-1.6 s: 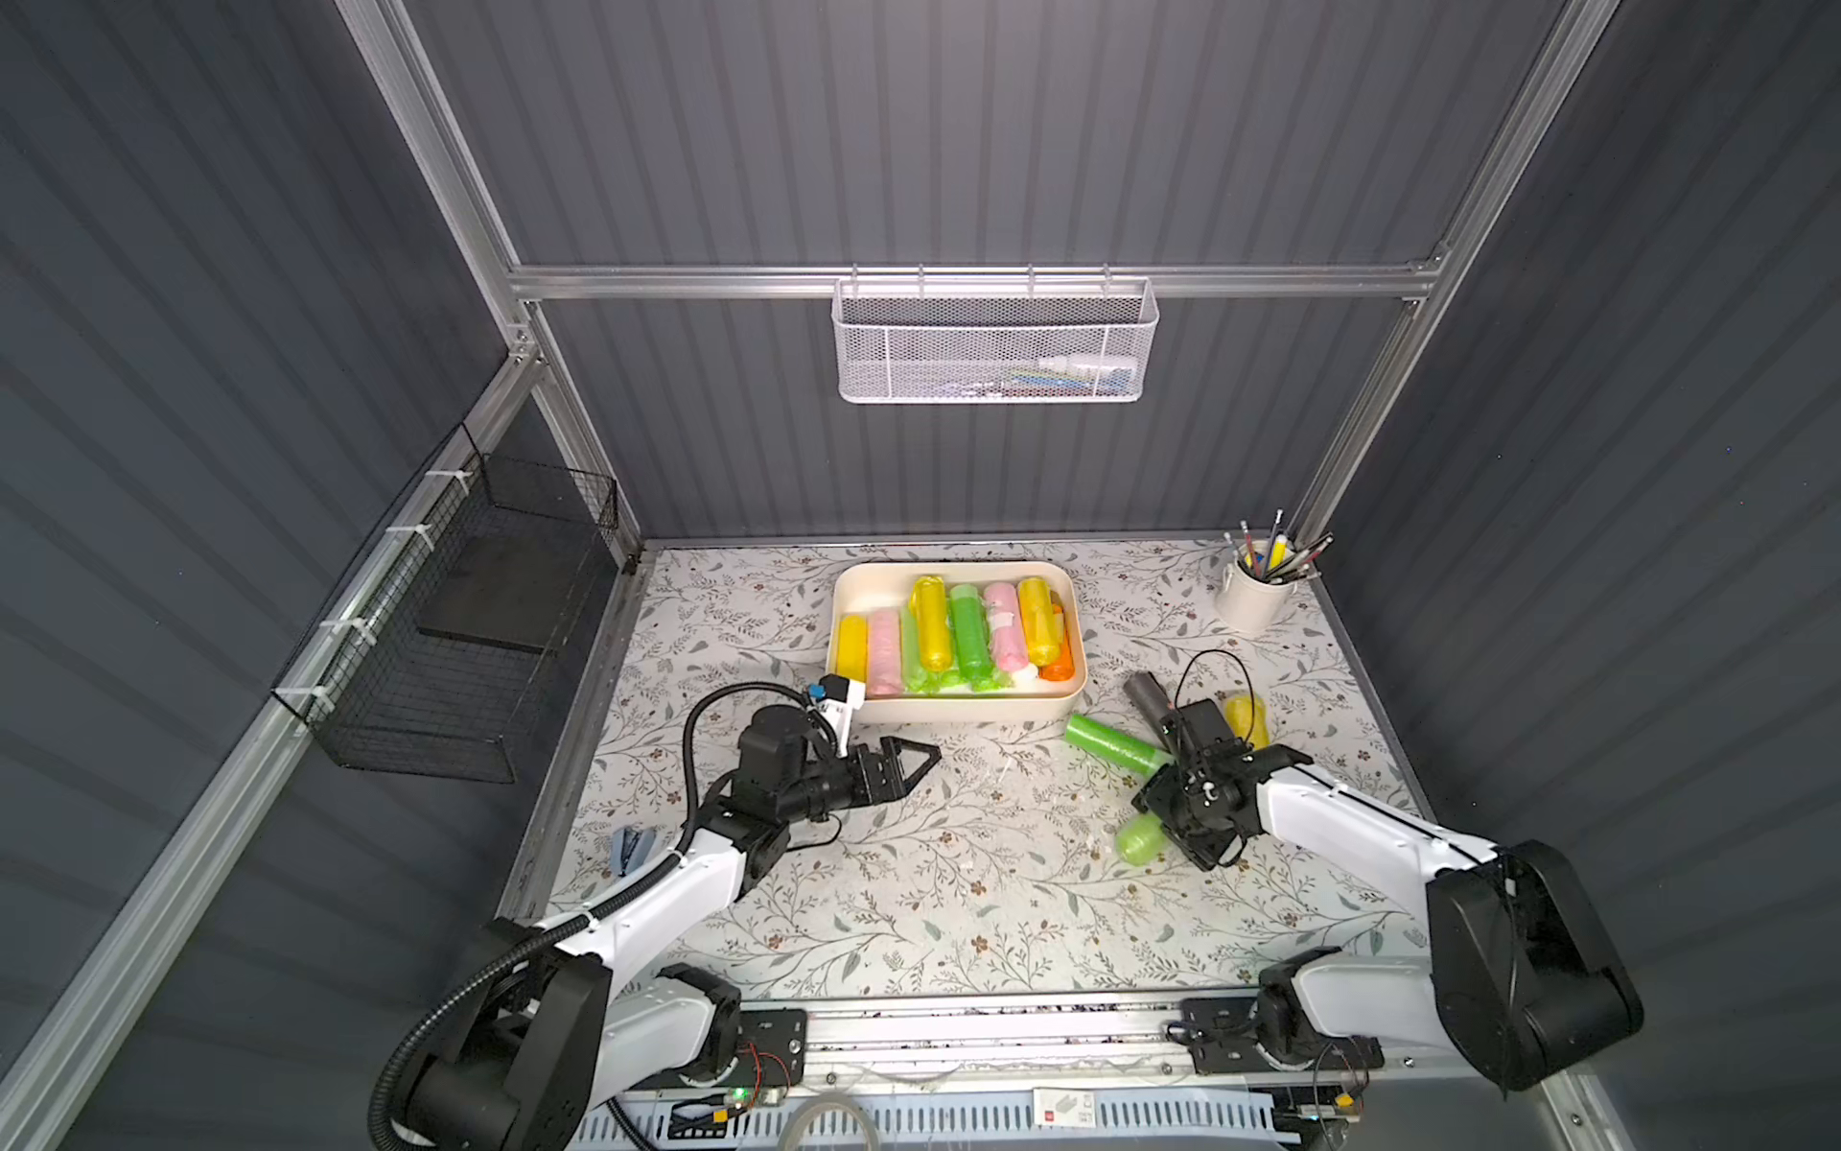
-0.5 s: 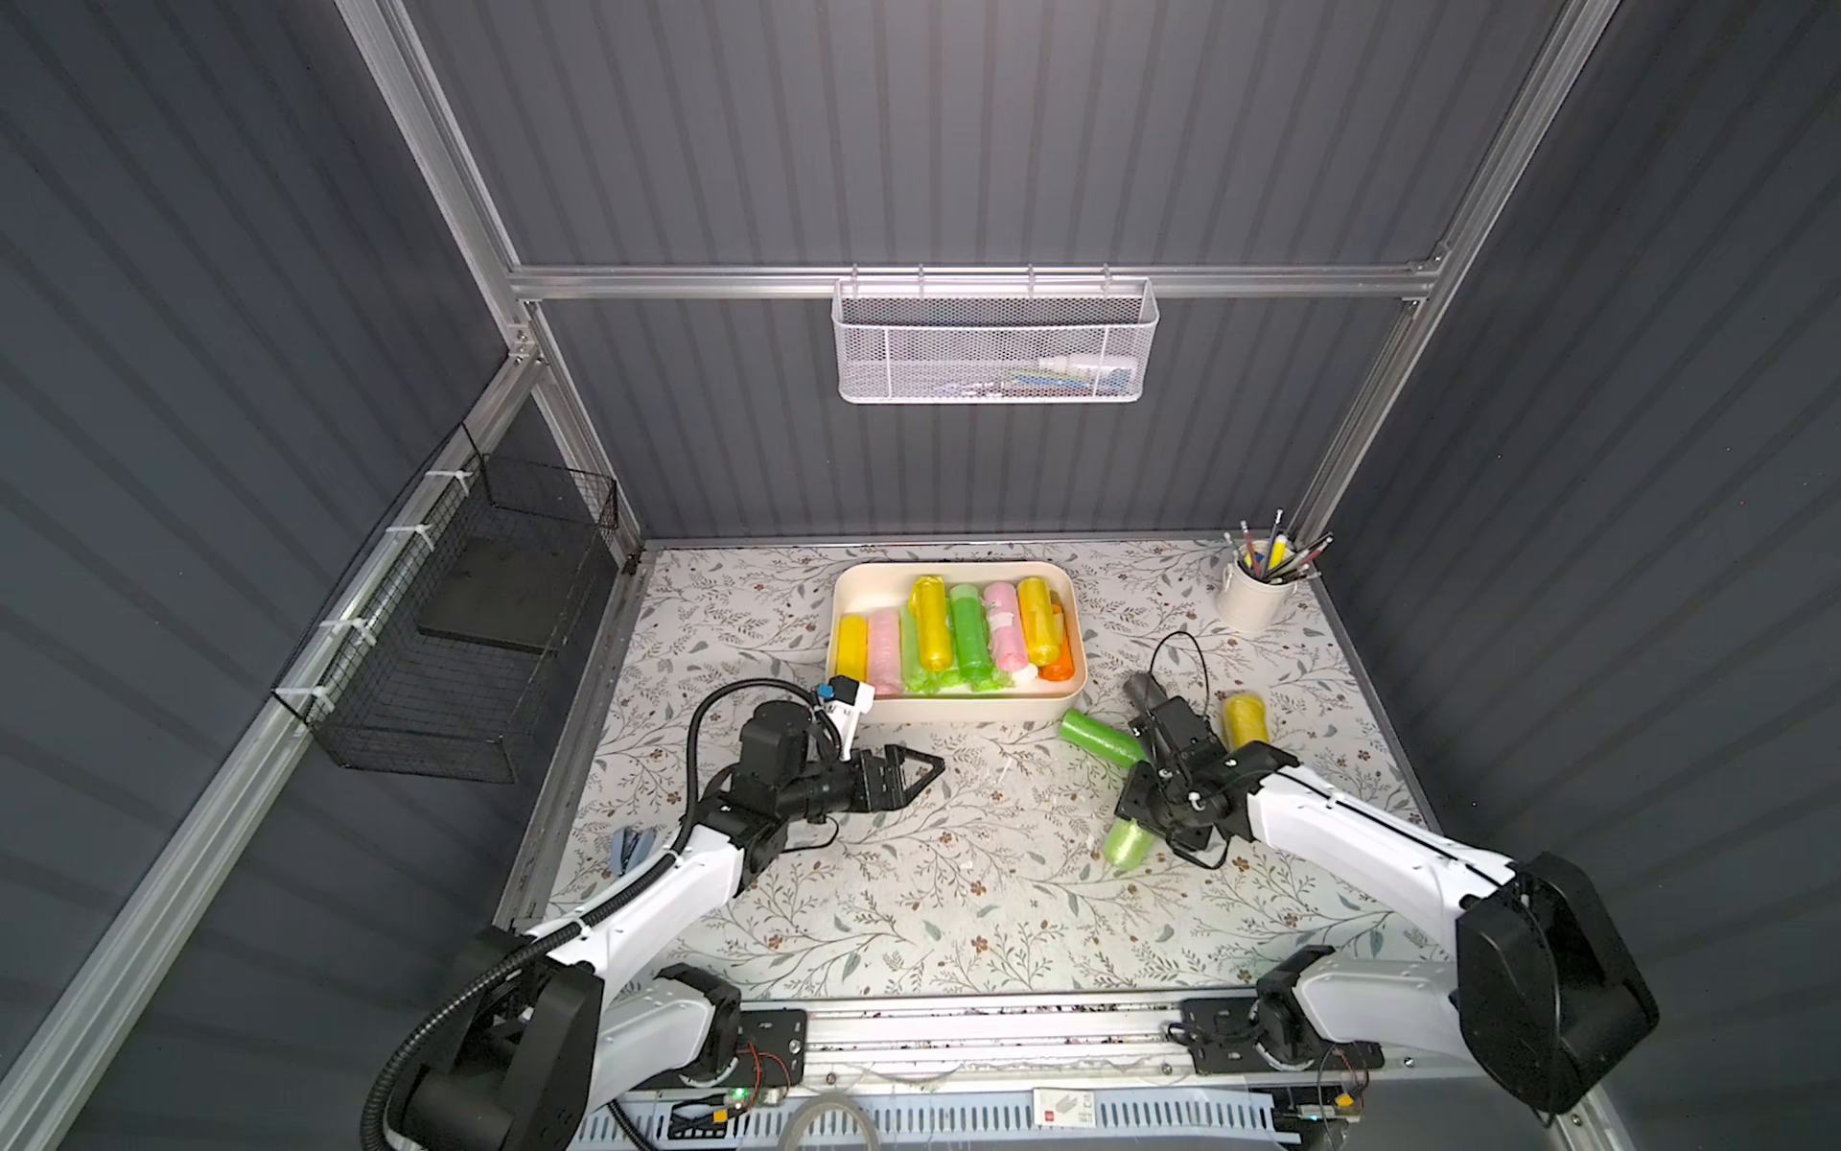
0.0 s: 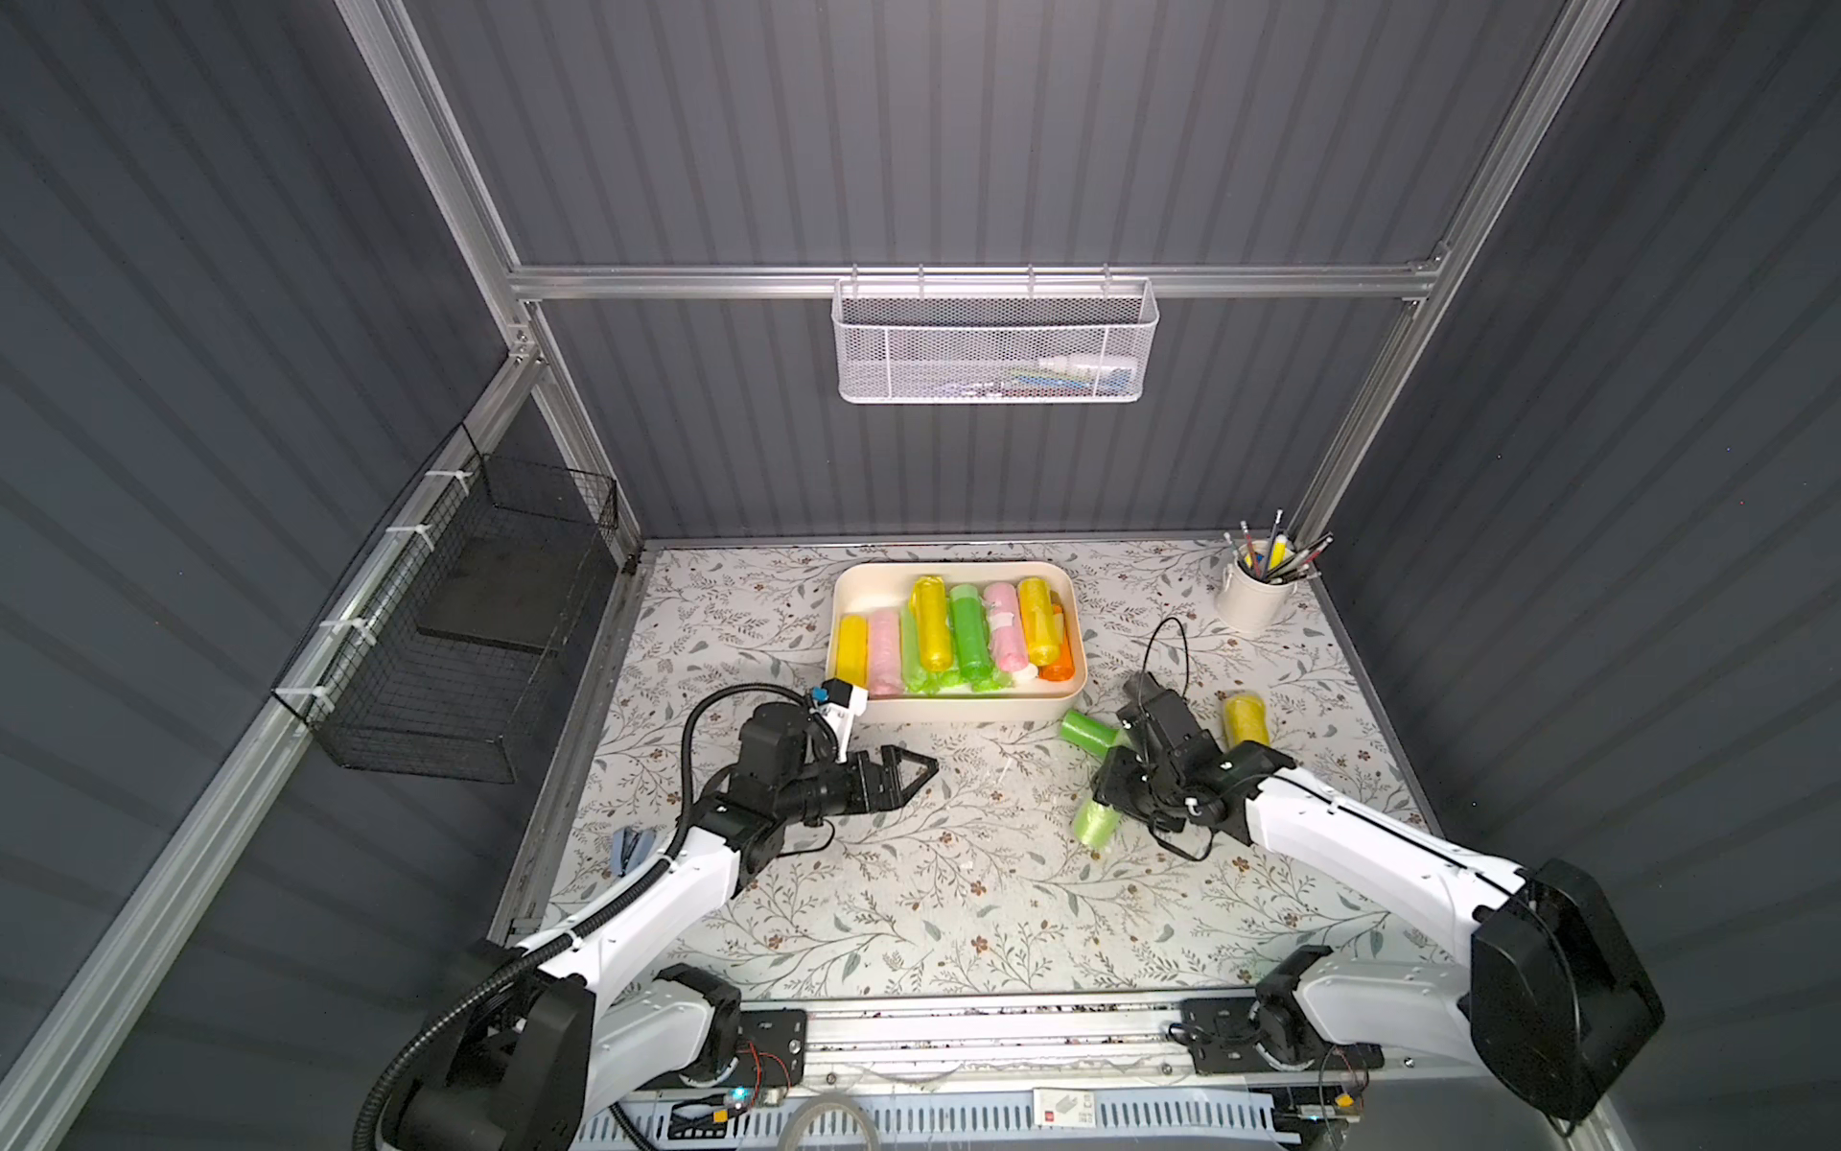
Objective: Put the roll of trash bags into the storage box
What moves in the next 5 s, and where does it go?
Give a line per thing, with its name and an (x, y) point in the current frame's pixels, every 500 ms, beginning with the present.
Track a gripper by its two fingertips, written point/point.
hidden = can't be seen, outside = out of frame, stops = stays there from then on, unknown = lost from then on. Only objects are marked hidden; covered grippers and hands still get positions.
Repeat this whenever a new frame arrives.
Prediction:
light green trash bag roll: (1110, 800) (1056, 757) (1009, 710) (971, 664) (936, 639) (918, 635) (906, 634) stops
left gripper: (938, 760)/(935, 771) (922, 743)/(917, 757) (904, 727)/(898, 744) (887, 712)/(883, 733) (879, 706)/(876, 731) (877, 714)/(873, 740) (877, 722)/(872, 748) (877, 722)/(873, 748) (874, 718)/(871, 746) (866, 708)/(863, 740) (903, 714)/(902, 742)
right gripper: (1093, 783)/(1131, 809) (1039, 745)/(1075, 769) (991, 703)/(1026, 723) (952, 660)/(989, 673) (920, 637)/(958, 646) (902, 632)/(939, 640) (888, 626)/(926, 631) (881, 618)/(924, 623) (891, 597)/(930, 610) (926, 558)/(946, 587) (1015, 672)/(1038, 712)

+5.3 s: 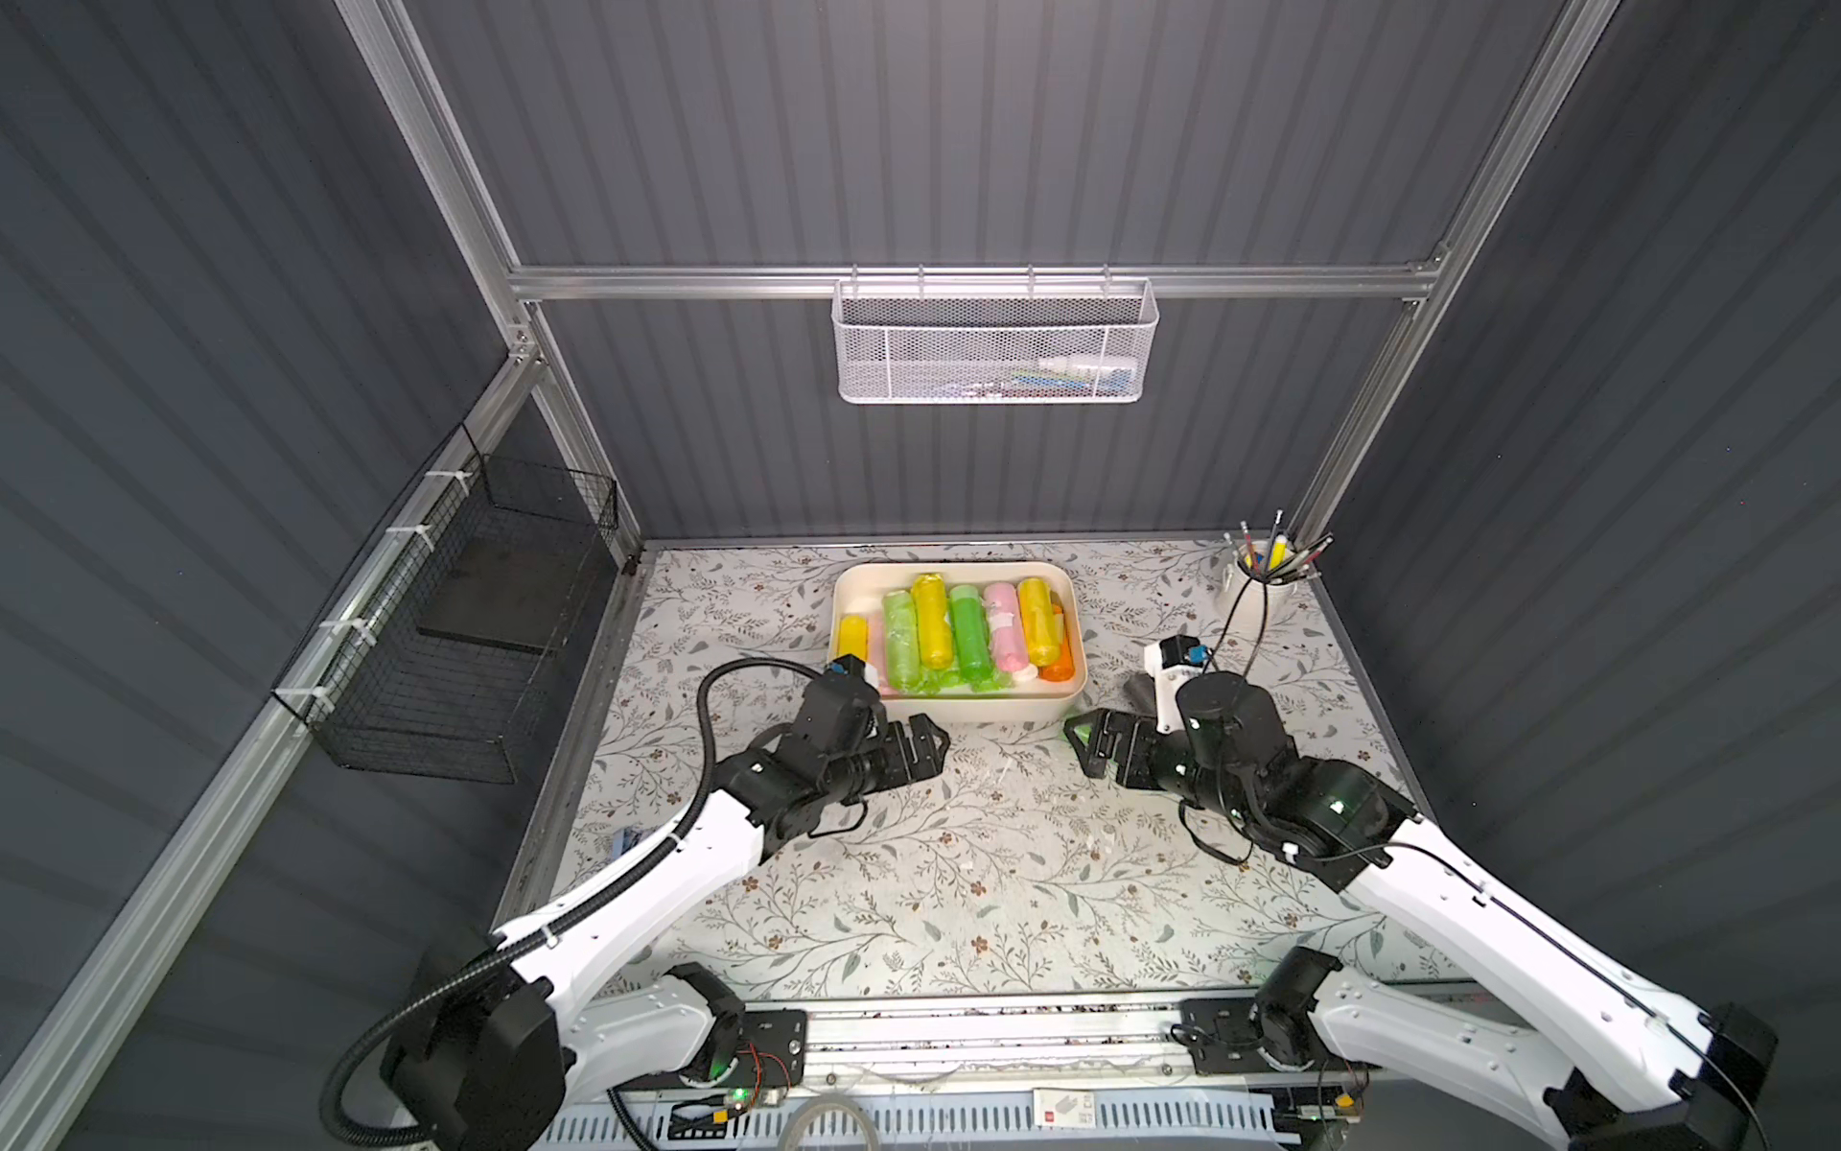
bright green trash bag roll: (1116, 748) (1116, 748) (1116, 748) (1116, 748) (1116, 748) (1119, 748) (1114, 756) (1092, 764) (1071, 770) (1056, 771) (1022, 741)
left gripper: (946, 728)/(946, 751) (1013, 728)/(1013, 754) (1093, 716)/(1093, 745) (1129, 721)/(1117, 750) (1142, 723)/(1123, 755) (1142, 727)/(1117, 759) (1135, 741)/(1102, 764) (1114, 764)/(1073, 770) (1094, 766)/(1051, 767) (1079, 770)/(1035, 768) (1045, 741)/(1001, 739)
right gripper: (1067, 725)/(1090, 771) (1099, 768)/(1116, 811) (1145, 794)/(1162, 843) (1157, 799)/(1169, 848) (1167, 797)/(1175, 846) (1178, 794)/(1184, 846) (1176, 795)/(1186, 850) (1157, 799)/(1173, 854) (1137, 805)/(1159, 862) (1138, 801)/(1159, 856) (1114, 782)/(1139, 837)

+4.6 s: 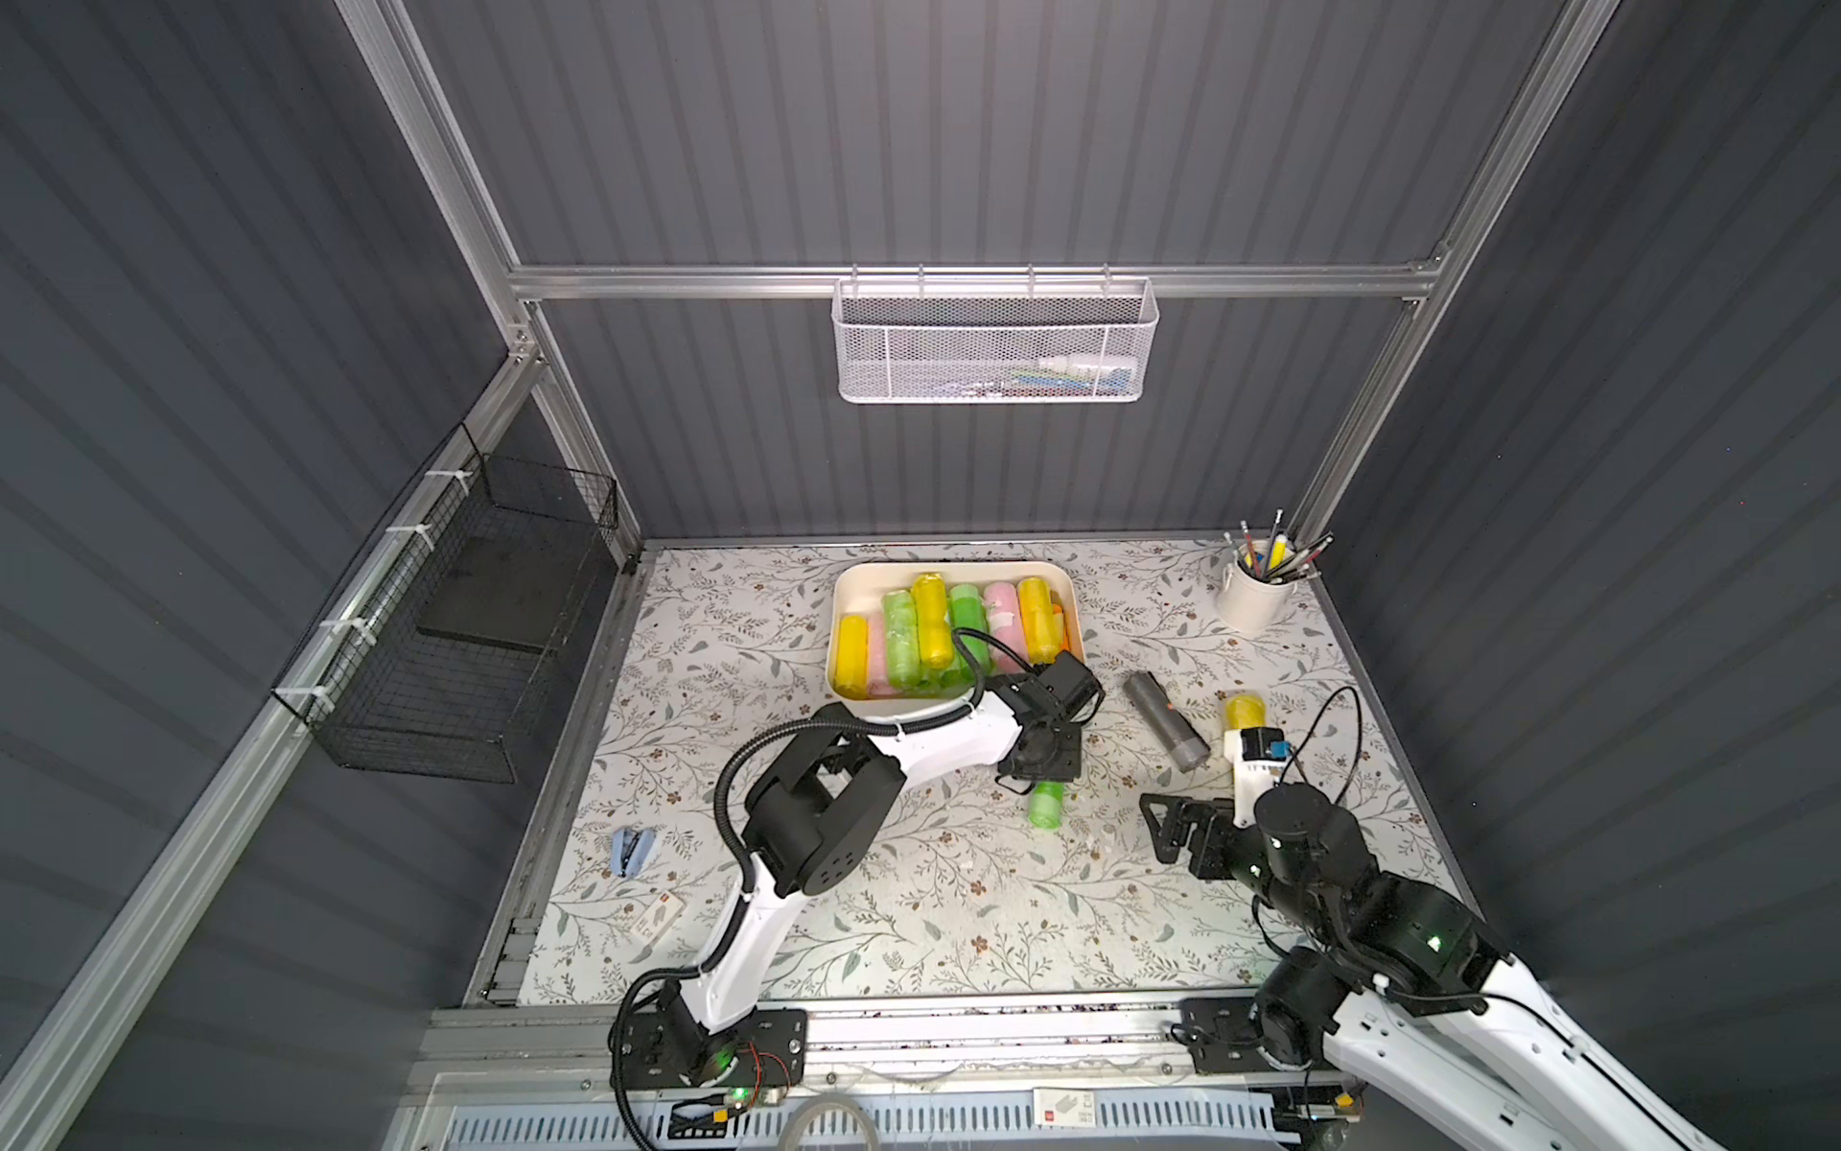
bright green trash bag roll: (1053, 771) (1014, 733) (975, 695) (937, 662) (903, 649) (869, 636) stops
left gripper: (1076, 771)/(1033, 768) (1037, 733)/(994, 731) (998, 695)/(955, 694) (960, 662)/(917, 662) (926, 646)/(883, 646) (892, 630)/(849, 630) (892, 625)/(847, 625) (892, 621)/(846, 621) (895, 601)/(846, 604) (886, 604)/(883, 630) (886, 711)/(877, 728)
right gripper: (1139, 800)/(1159, 855) (1107, 777)/(1134, 832) (1075, 755)/(1108, 809) (1046, 734)/(1084, 788) (1025, 721)/(1067, 772) (1004, 708)/(1050, 757) (1021, 713)/(1064, 762) (1037, 717)/(1079, 766) (1087, 711)/(1113, 751) (1116, 696)/(1128, 734) (1128, 696)/(1131, 740)

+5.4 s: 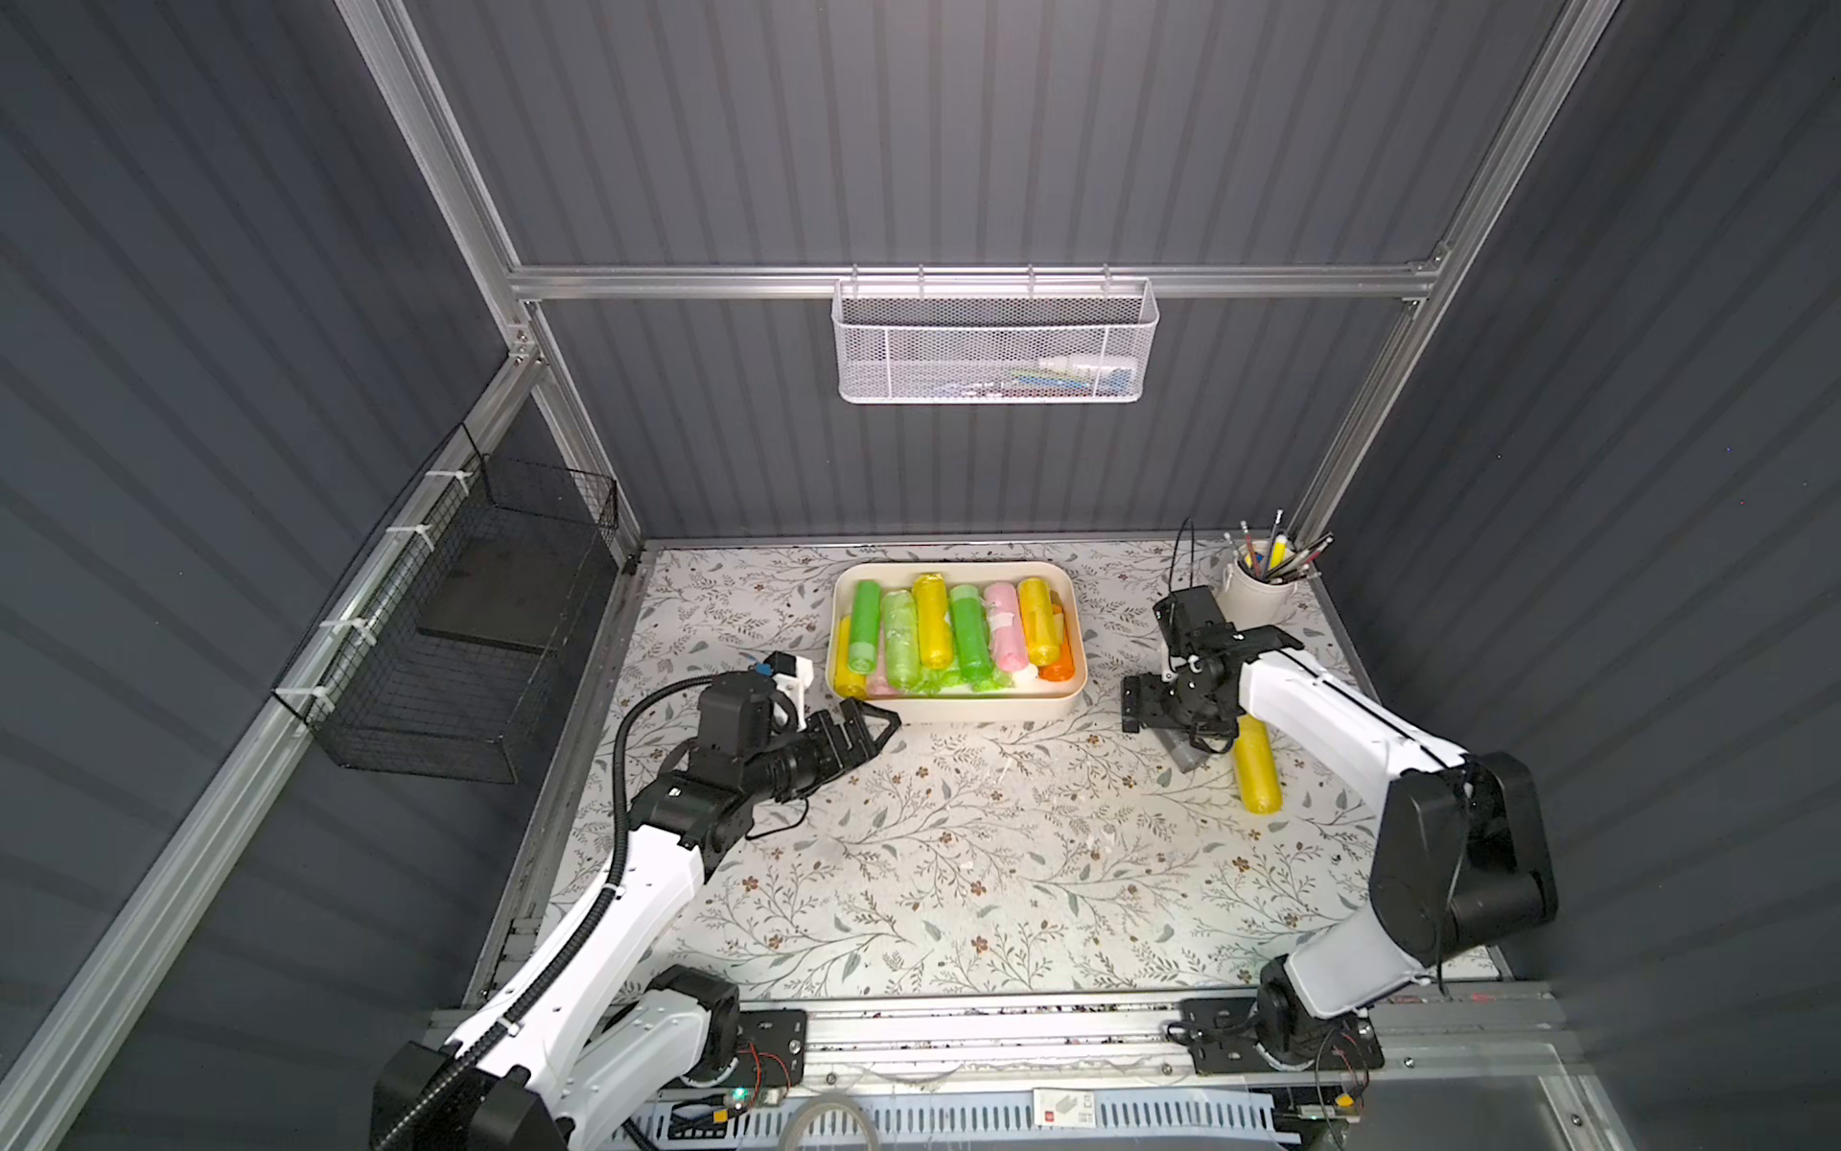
gray trash bag roll: (1165, 719) (1165, 719) (1165, 719) (1165, 719) (1160, 722) (1157, 725) (1153, 725) (1150, 725) (1146, 721) (1141, 709) (1117, 674)
right gripper: (1122, 688)/(1131, 731) (1125, 693)/(1142, 728) (1128, 711)/(1179, 711) (1130, 718)/(1182, 711) (1133, 719)/(1180, 713) (1133, 717)/(1177, 716) (1131, 716)/(1174, 717) (1129, 714)/(1170, 719) (1125, 709)/(1166, 716) (1119, 698)/(1161, 706) (1094, 662)/(1137, 671)

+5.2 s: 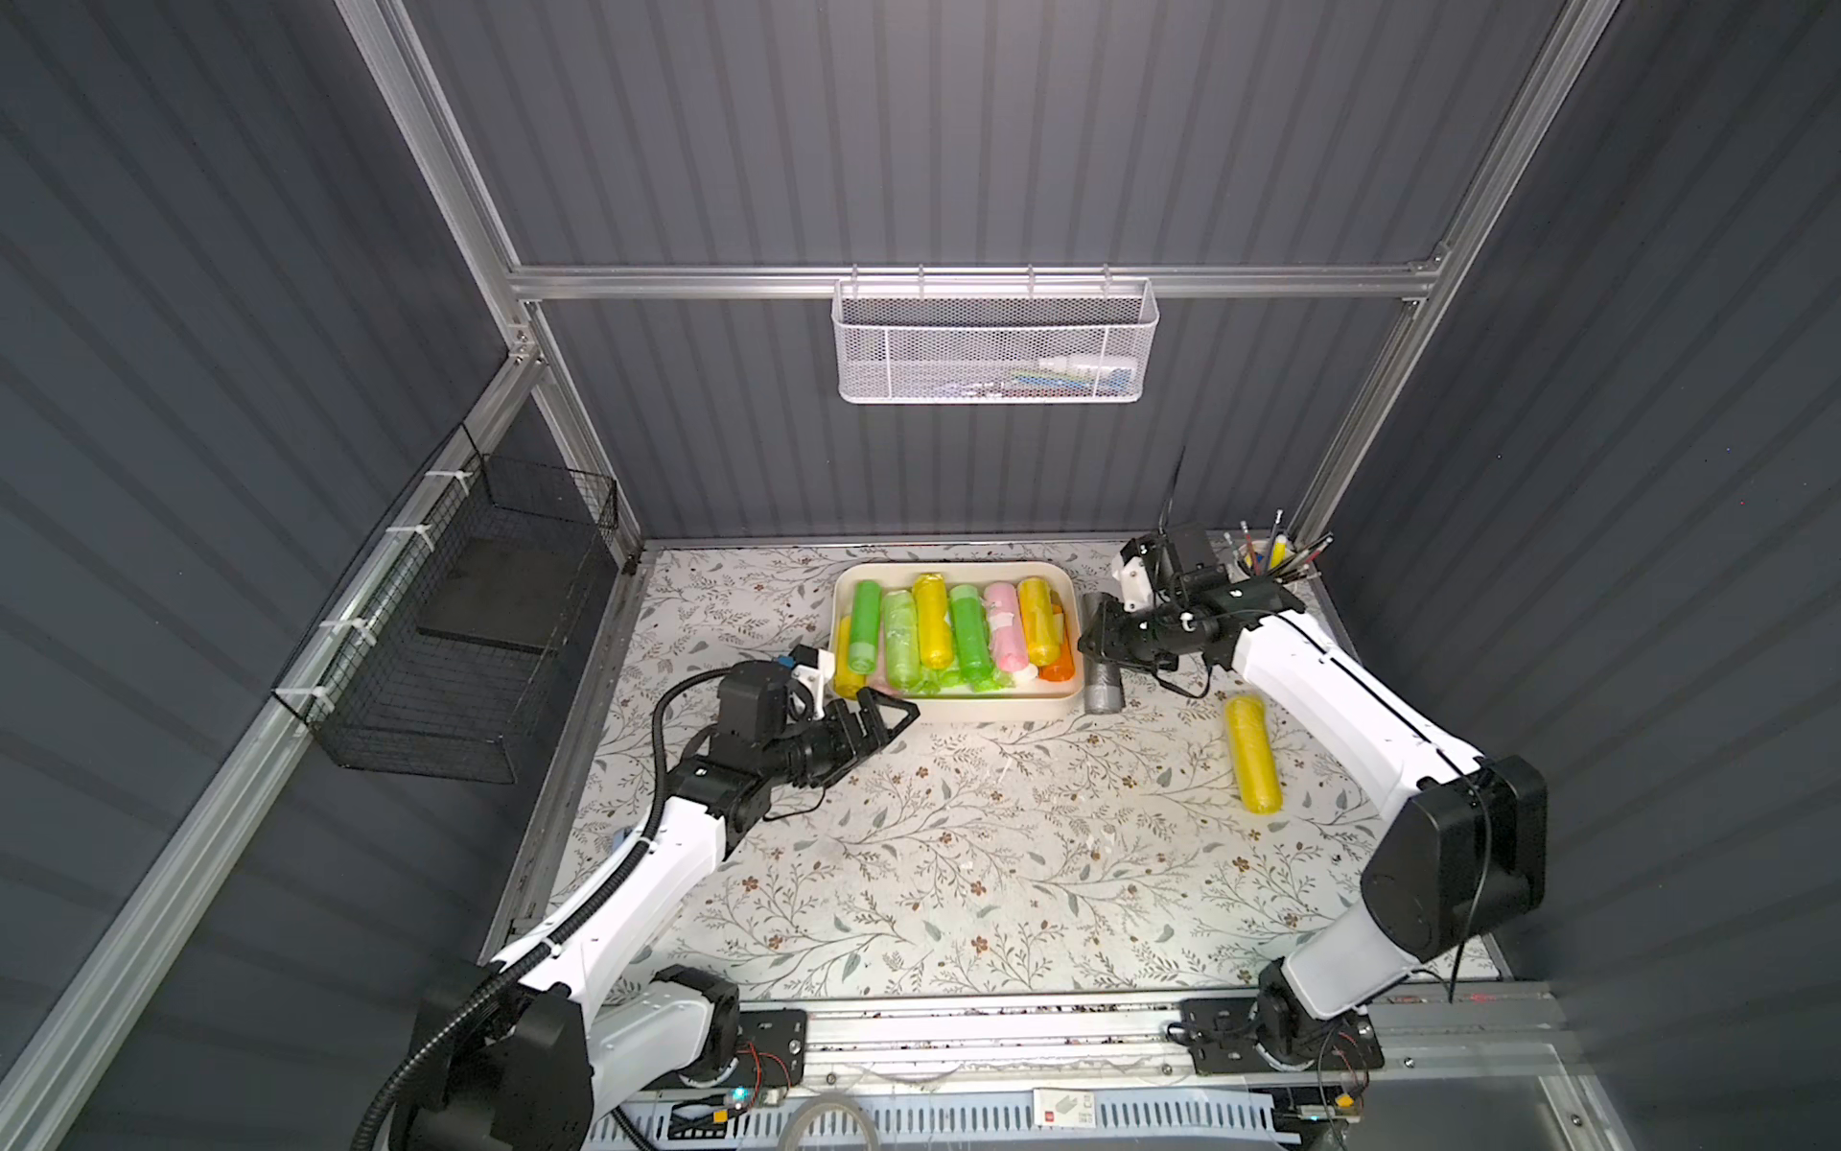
gray trash bag roll: (1102, 653) (1068, 629) (1037, 610) stops
left gripper: (920, 705)/(915, 716) (920, 703)/(916, 715) (920, 702)/(918, 714) (920, 704)/(918, 716) (943, 712)/(938, 726) (985, 733)/(981, 746) (1030, 757)/(1027, 768) stops
right gripper: (1079, 642)/(1122, 650) (1047, 619)/(1088, 626) (1017, 600)/(1057, 606) (1015, 564)/(1028, 590) (1124, 631)/(1127, 674) (1176, 684)/(1183, 723) (1208, 725)/(1220, 757) (1208, 725)/(1244, 752) (1208, 725)/(1269, 748) stops

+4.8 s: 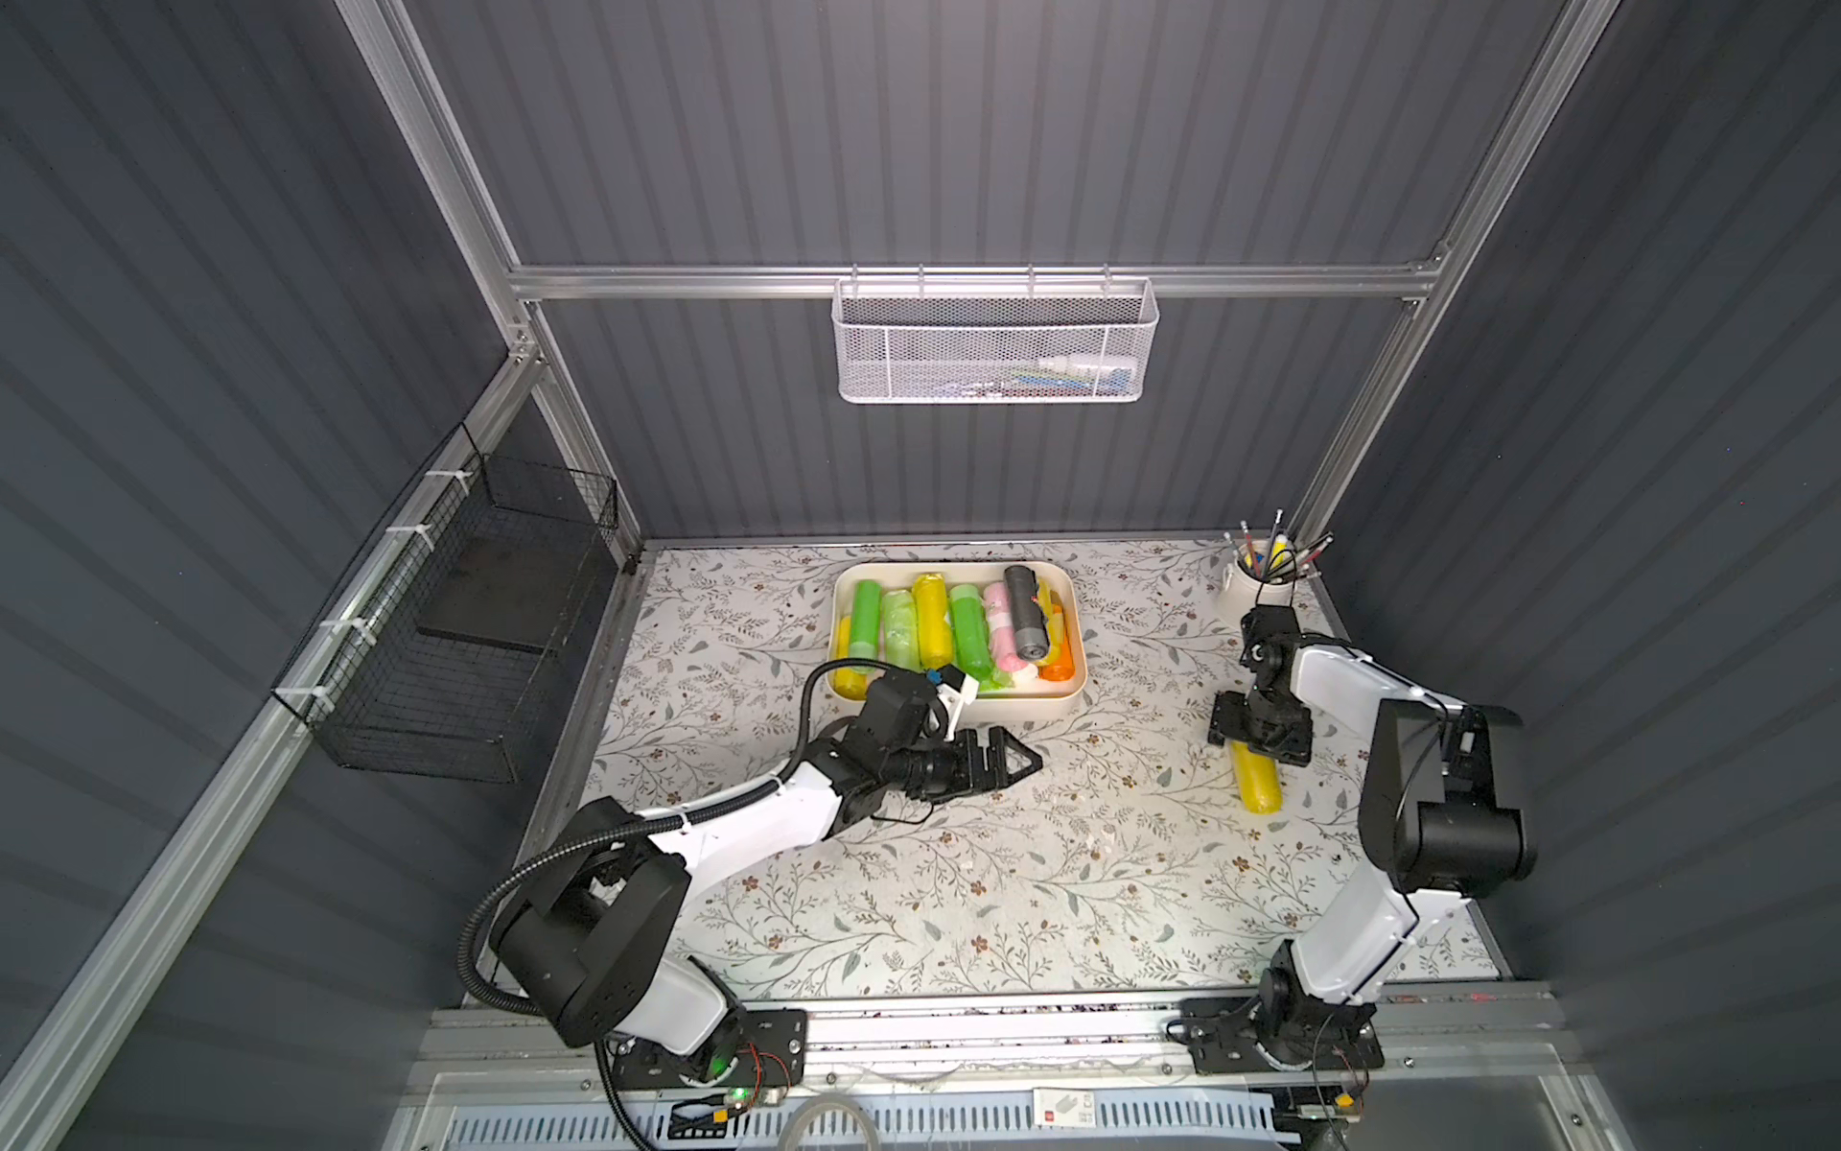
yellow trash bag roll: (1251, 751) (1240, 749) (1217, 745) (1194, 724) (1146, 690) (1071, 640) (1026, 612) (1002, 603) (989, 608) stops
left gripper: (1044, 757)/(1041, 768) (1036, 751)/(1033, 762) (1021, 751)/(1018, 763) (1014, 741)/(1010, 753) (976, 707)/(970, 725) (915, 681)/(910, 701) (901, 695)/(895, 712) (900, 702)/(895, 716) (900, 702)/(895, 716) (891, 698)/(885, 716) (849, 670)/(846, 708)
right gripper: (1217, 737)/(1274, 748) (1213, 737)/(1263, 748) (1194, 734)/(1240, 748) (1167, 709)/(1213, 727) (1118, 675)/(1164, 692) (1047, 626)/(1093, 638) (1001, 602)/(1047, 609) (979, 594)/(1025, 600) (961, 586)/(1012, 594) (969, 543)/(987, 570) (1044, 564)/(1056, 604)

